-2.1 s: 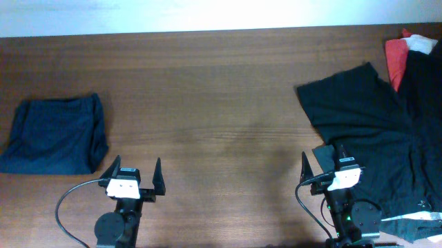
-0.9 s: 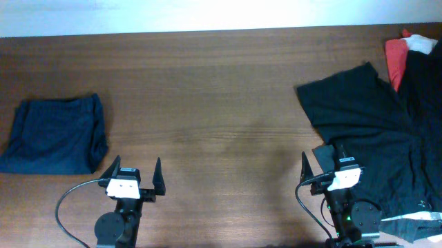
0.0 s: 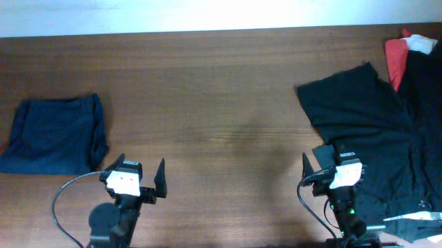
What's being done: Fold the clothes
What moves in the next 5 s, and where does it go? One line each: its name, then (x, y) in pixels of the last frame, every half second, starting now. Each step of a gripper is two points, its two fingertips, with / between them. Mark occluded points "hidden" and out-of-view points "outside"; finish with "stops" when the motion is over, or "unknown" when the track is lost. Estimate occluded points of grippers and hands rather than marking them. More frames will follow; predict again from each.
black shorts: (383, 143) (365, 133) (347, 124) (332, 116) (326, 118) (326, 118) (236, 117) (229, 121) (222, 124) (223, 127) (235, 130)
robot's left gripper: (125, 155)/(162, 160) (136, 140)/(172, 146) (142, 144)/(175, 150) (142, 142)/(175, 148) (214, 153)/(238, 158) (276, 178)/(288, 179) (160, 129)/(160, 129) (137, 158)/(137, 158) (130, 155)/(130, 155) (131, 157)/(131, 157) (133, 95)/(133, 95)
robot's right gripper: (305, 154)/(341, 148) (298, 122)/(331, 116) (324, 125)/(325, 125) (234, 82)/(266, 71) (339, 122)/(375, 132) (338, 121)/(373, 132) (338, 119)/(373, 130) (322, 147)/(328, 150) (347, 113)/(369, 131) (314, 93)/(316, 94) (362, 138)/(362, 138)

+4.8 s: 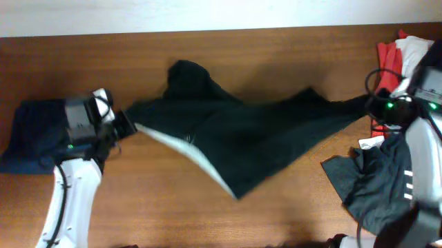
black shorts: (238, 130) (230, 130) (228, 130) (227, 130) (229, 126) (233, 120) (244, 94) (262, 43) (242, 102) (237, 124) (241, 125)
robot's left gripper: (129, 116)/(129, 116) (130, 90)/(130, 90) (176, 174)/(205, 165) (211, 203)/(235, 182) (210, 185)/(210, 185) (151, 117)/(151, 117) (128, 55)/(128, 55) outside (170, 145)/(170, 145) (168, 192)/(168, 192) (161, 154)/(161, 154)
robot's right gripper: (370, 106)/(370, 106) (356, 142)/(357, 142) (346, 140)/(348, 140) (347, 140)/(349, 141) (348, 141)/(349, 142) (363, 114)/(363, 114) (400, 50)/(401, 50) outside (338, 135)/(338, 135) (361, 153)/(362, 153) (311, 68)/(312, 68)

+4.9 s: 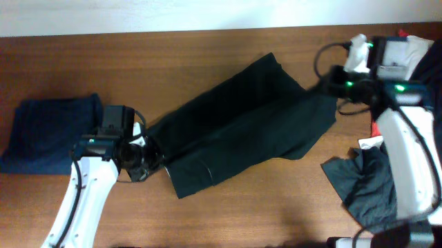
black shorts: (242, 126) (238, 121) (225, 125) (225, 125) (223, 128) (209, 132) (205, 137) (215, 136) (220, 136) (226, 135) (234, 138)
robot's left gripper: (166, 162)/(166, 162) (159, 152)/(159, 152) (113, 141)/(133, 115) (149, 173)/(175, 157) (151, 164)/(151, 164) (144, 142)/(144, 142) (143, 128)/(143, 128) (176, 122)/(176, 122) (236, 120)/(236, 120) (218, 87)/(239, 84) (186, 101)/(204, 94)
robot's right gripper: (323, 75)/(324, 75) (287, 48)/(292, 49) (293, 100)/(320, 104) (294, 115)/(321, 119) (299, 105)/(325, 108) (221, 141)/(221, 141) (191, 172)/(196, 169) (273, 139)/(278, 139) (272, 144)/(277, 143) (287, 147)/(293, 148) (228, 131)/(233, 130)

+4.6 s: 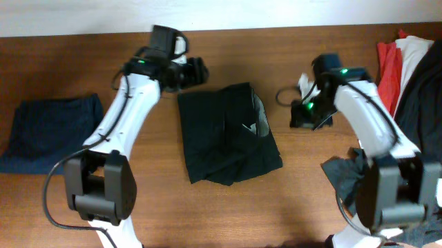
black shorts: (227, 135) (236, 138) (246, 142) (253, 145) (241, 141) (132, 115) (76, 112) (68, 121) (63, 124) stops
robot's left gripper: (191, 78)/(212, 72) (184, 106)/(203, 100) (183, 156)/(205, 151) (199, 113)/(225, 113) (226, 133)/(227, 133) (100, 93)/(102, 93) (34, 95)/(37, 94) (26, 104)/(64, 89) (117, 130)/(155, 126) (108, 154)/(150, 152) (106, 190)/(147, 188)
robot's right gripper: (290, 128)/(296, 128) (231, 140)/(235, 139) (278, 141)/(284, 139) (294, 122)/(308, 119) (294, 122)/(309, 119) (294, 122)/(309, 119) (294, 122)/(309, 119) (290, 121)/(308, 118) (300, 132)/(333, 137) (317, 147)/(356, 147) (317, 150)/(354, 151)

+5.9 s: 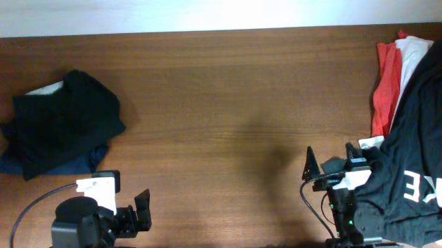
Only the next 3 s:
robot's left gripper: (106, 195)/(148, 193) (106, 195)/(148, 193) (104, 192)/(146, 190) (111, 152)/(149, 152) (118, 157)/(156, 158) stops

